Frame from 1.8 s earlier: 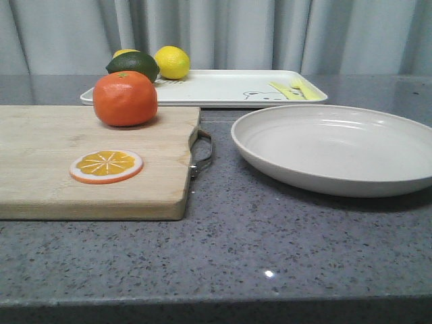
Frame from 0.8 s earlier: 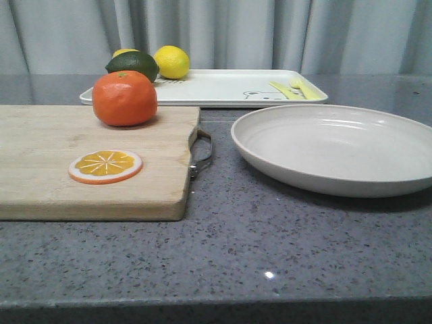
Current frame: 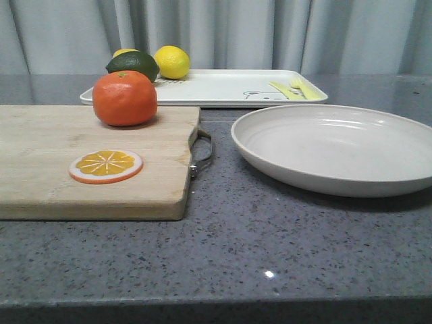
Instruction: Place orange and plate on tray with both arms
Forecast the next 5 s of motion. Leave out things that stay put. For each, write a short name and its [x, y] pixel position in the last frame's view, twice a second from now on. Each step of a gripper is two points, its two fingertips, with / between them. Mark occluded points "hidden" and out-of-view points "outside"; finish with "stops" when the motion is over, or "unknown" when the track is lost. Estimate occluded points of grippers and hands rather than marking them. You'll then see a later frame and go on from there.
whole orange: [125, 99] [125, 99] [125, 99] [125, 99] [125, 99] [125, 99] [125, 98] [135, 83] [250, 61] [319, 98] [332, 115]
robot's left gripper: outside outside outside outside [51, 24]/[95, 13] [106, 71]/[148, 63] [110, 96]/[152, 88] [121, 83]/[157, 75] [234, 44]/[279, 33] [311, 96]/[361, 90] [312, 105]/[362, 101]

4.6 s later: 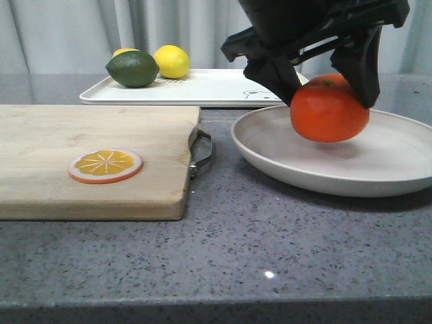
whole orange: [329, 108] [333, 116] [336, 123] [336, 124] [336, 124] [336, 124] [336, 124] [336, 124] [331, 121] [303, 83] [267, 44]
round white plate: [339, 150] [339, 150] [339, 150] [339, 150] [339, 150] [339, 150] [339, 150] [339, 150] [334, 144] [304, 103] [267, 61]
robot's left gripper: [313, 102]/[362, 98] [312, 105]/[363, 101] [311, 104]/[366, 98] [314, 66]/[355, 61] outside outside outside outside stops
robot's right gripper: outside outside outside outside outside outside [425, 95]/outside [414, 132]/outside [420, 132]/[423, 133] [403, 87]/[406, 88] [342, 54]/[344, 54]

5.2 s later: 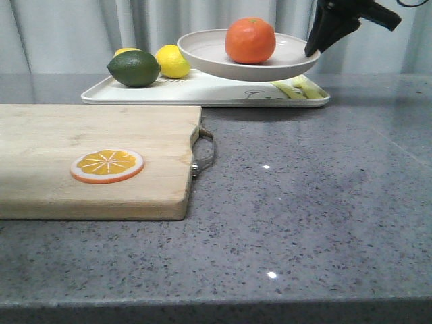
whole orange: [250, 40] [234, 56] [234, 66] [231, 74] stops
round white plate: [249, 55] [232, 67] [228, 72] [225, 83] stops
robot's right gripper: [318, 54]/[320, 55] [293, 68]/[295, 69] [287, 80]/[289, 81] [283, 77]/[293, 82] [311, 46]/[311, 46] outside outside outside outside stops

